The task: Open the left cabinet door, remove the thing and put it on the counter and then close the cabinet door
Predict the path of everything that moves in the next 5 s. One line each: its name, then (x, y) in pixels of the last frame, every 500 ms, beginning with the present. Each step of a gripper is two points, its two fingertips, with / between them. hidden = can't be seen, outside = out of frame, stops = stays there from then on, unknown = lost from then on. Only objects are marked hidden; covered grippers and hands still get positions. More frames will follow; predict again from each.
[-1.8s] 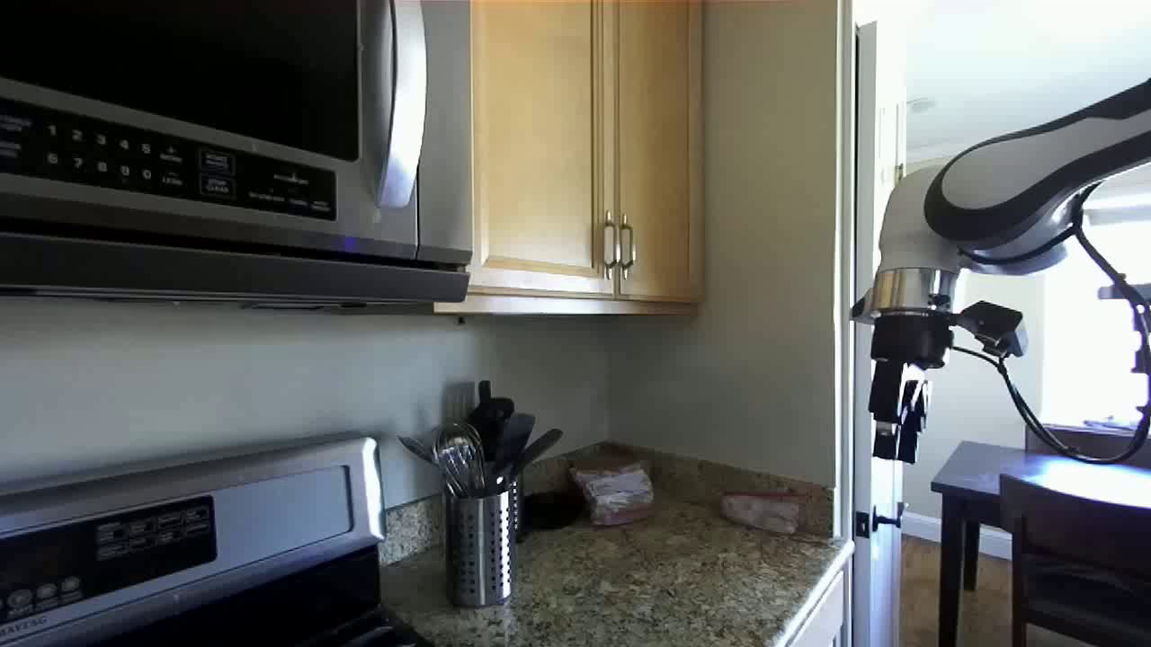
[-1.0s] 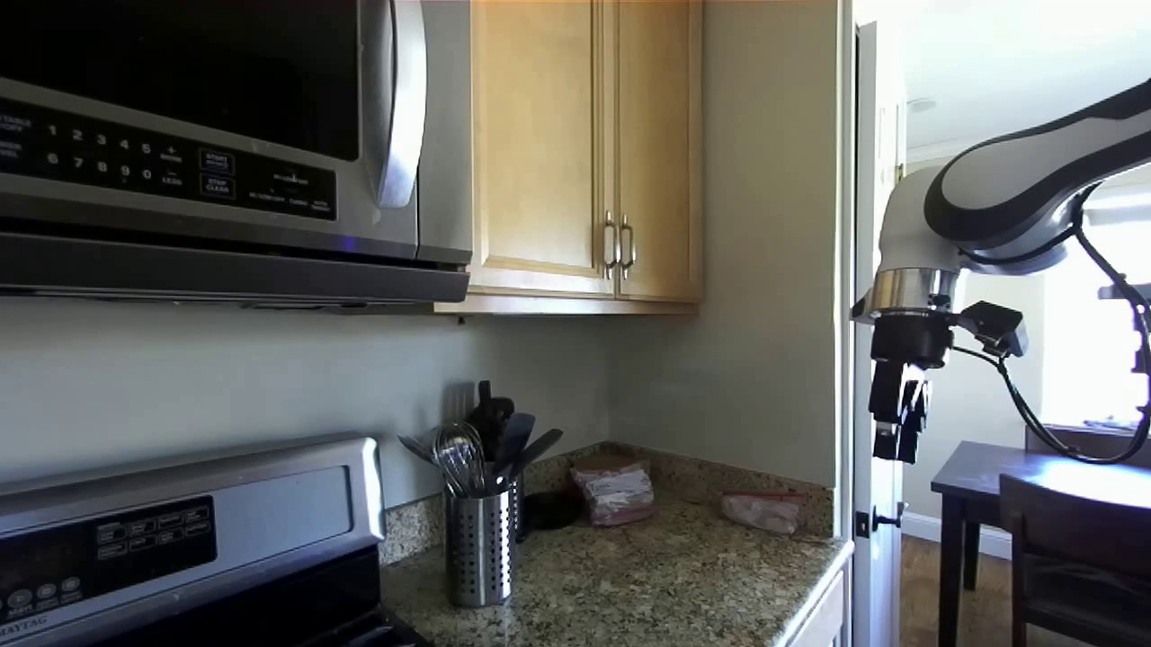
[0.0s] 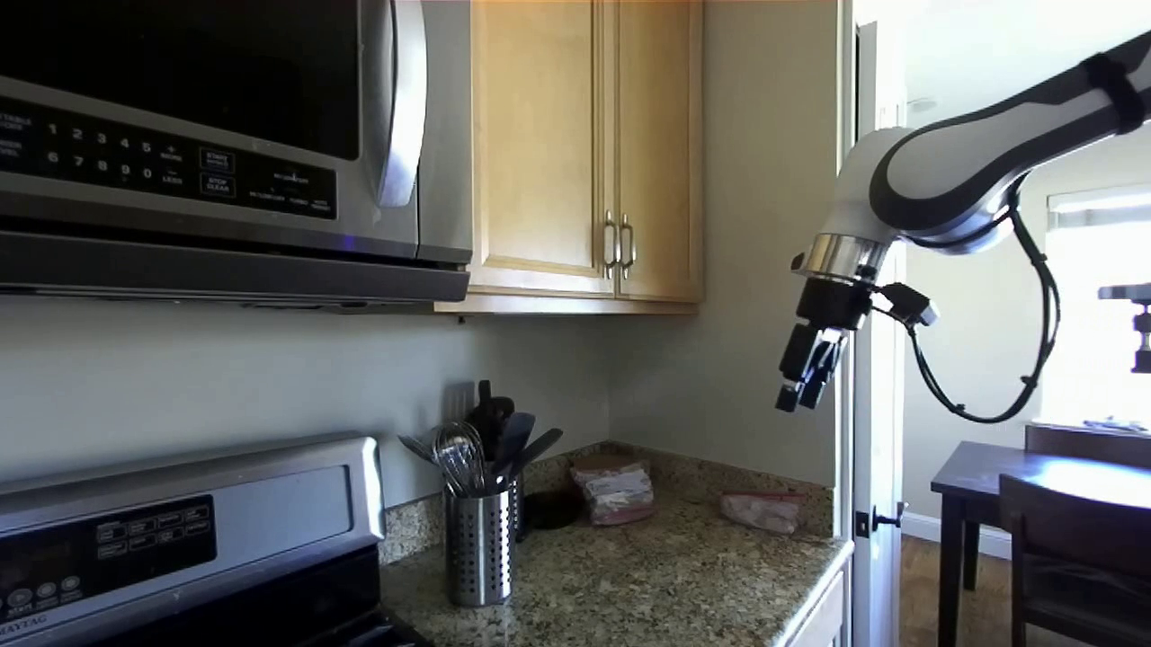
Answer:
gripper: (809, 406)/(789, 410) (712, 346)/(688, 350) (702, 345)/(678, 350) (681, 316)/(654, 317) (646, 277)/(617, 279) (638, 253)/(609, 255) (631, 243)/(603, 244) (616, 244)/(598, 244) (617, 246)/(609, 246) (619, 247)/(614, 247) (643, 240)/(638, 241)

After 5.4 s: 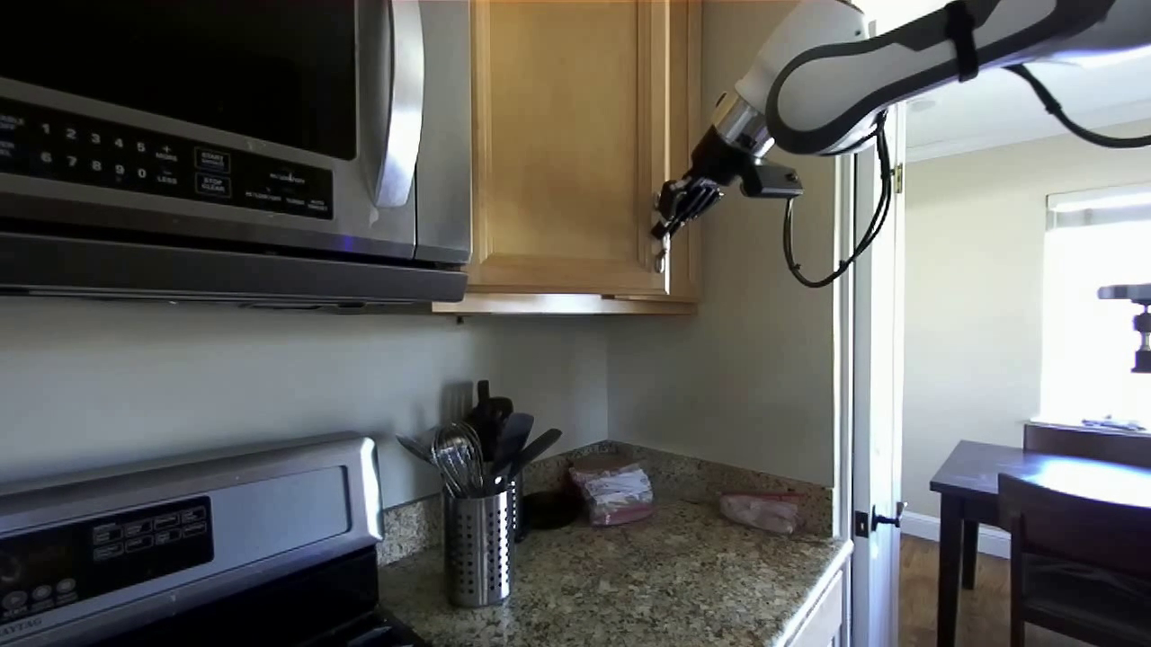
wooden cabinet door: (570, 146) (584, 143) (592, 142) (593, 142) (593, 142) (593, 142) (593, 142) (589, 142) (569, 140) (545, 139) (541, 138)
gripper: (662, 234)/(656, 235) (689, 218)/(683, 219) (690, 194)/(680, 199) (731, 236)/(729, 249) (775, 240)/(769, 256) (752, 264)/(739, 271) (691, 274)/(689, 275) (666, 258)/(666, 258) (656, 244)/(656, 244) (658, 258)/(646, 261) (638, 253)/(612, 256)

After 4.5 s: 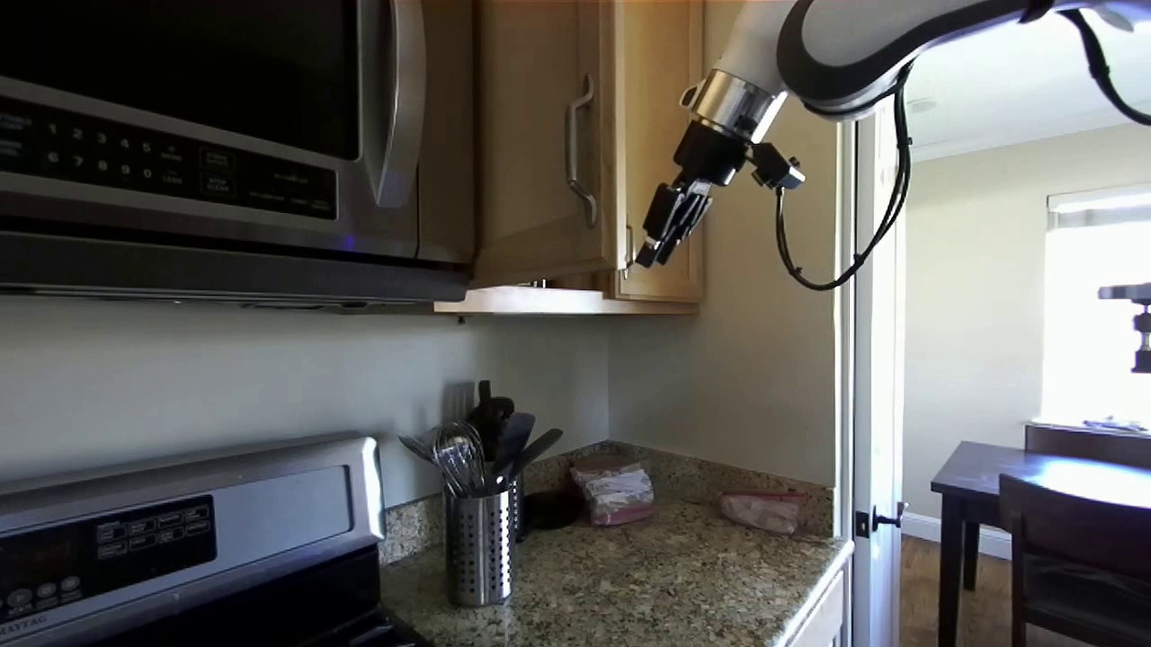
gripper: (657, 259)/(643, 262) (636, 253)/(609, 256) (604, 267)/(575, 271) (573, 274)/(544, 274) (560, 280)/(530, 276) (547, 286)/(521, 280) (537, 284)/(521, 279) (525, 280)/(520, 278) (517, 266)/(515, 266) (536, 213)/(534, 212) (583, 210)/(581, 209)

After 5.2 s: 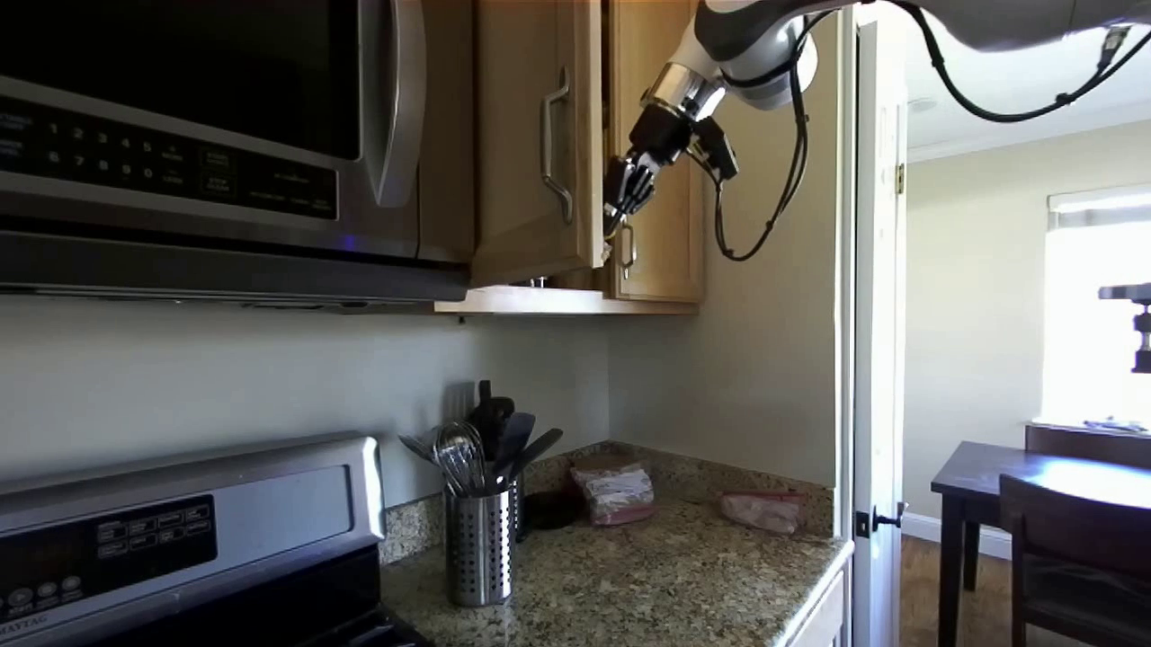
yellow and teal snack packet: (583, 241) (632, 335) (655, 429) (651, 506) (638, 569) (642, 612) (652, 628) stops
gripper: (605, 234)/(603, 233) (657, 323)/(655, 323) (680, 411)/(678, 412) (668, 487)/(665, 489) (654, 554)/(651, 555) (661, 592)/(657, 595) (660, 565)/(638, 579) (671, 501)/(635, 520) (682, 414)/(654, 424) (673, 327)/(654, 326) (656, 230)/(651, 210)

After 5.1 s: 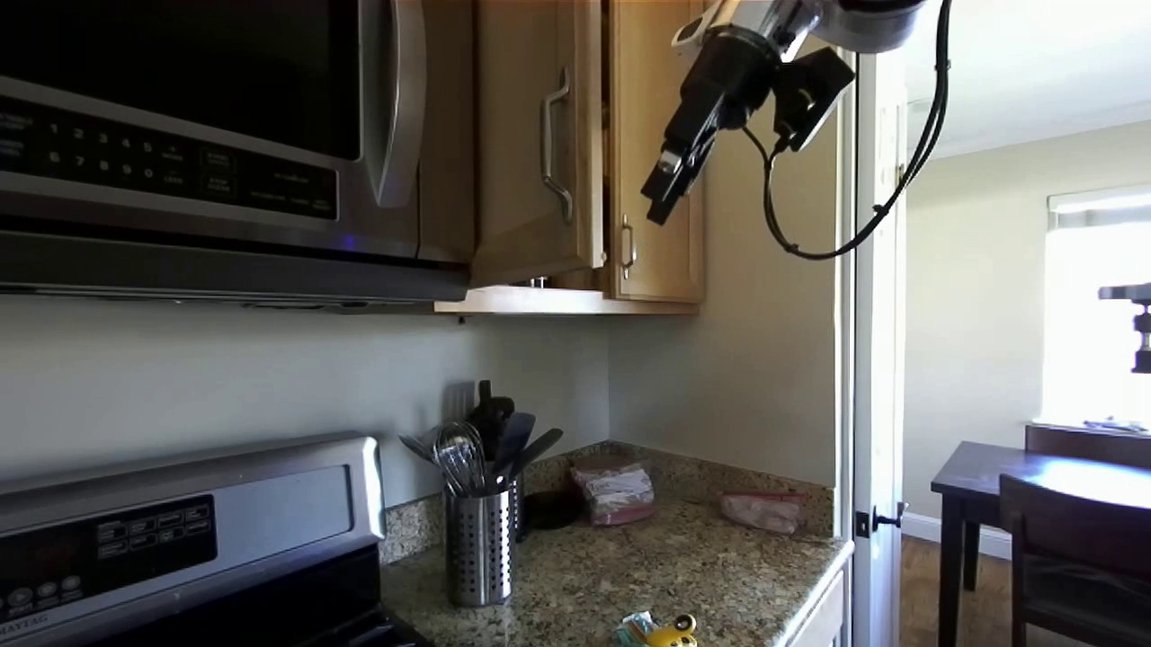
wooden cabinet door: (538, 137) (538, 137) (538, 137) (538, 137) (543, 138) (560, 140) (580, 142) (589, 143) (571, 146) (559, 146) (554, 146)
gripper: (653, 219)/(650, 197) (631, 163)/(642, 113) (598, 147)/(601, 93) (564, 161)/(557, 116) (578, 159)/(570, 126) (622, 167)/(615, 143) (666, 177)/(660, 164) (712, 201)/(696, 208) (693, 219)/(667, 242) (668, 245)/(648, 268) (646, 262)/(638, 271)

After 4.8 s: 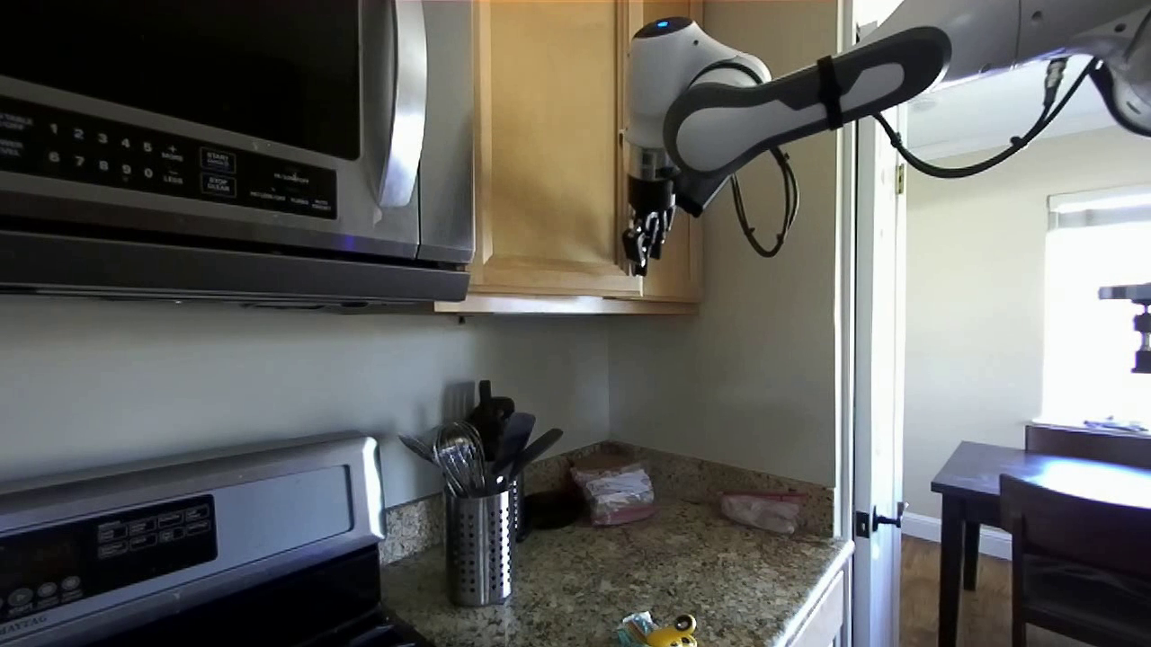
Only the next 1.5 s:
gripper: (653, 256)/(640, 272) (632, 260)/(631, 261) (600, 260)/(598, 261) (580, 267)/(577, 268)

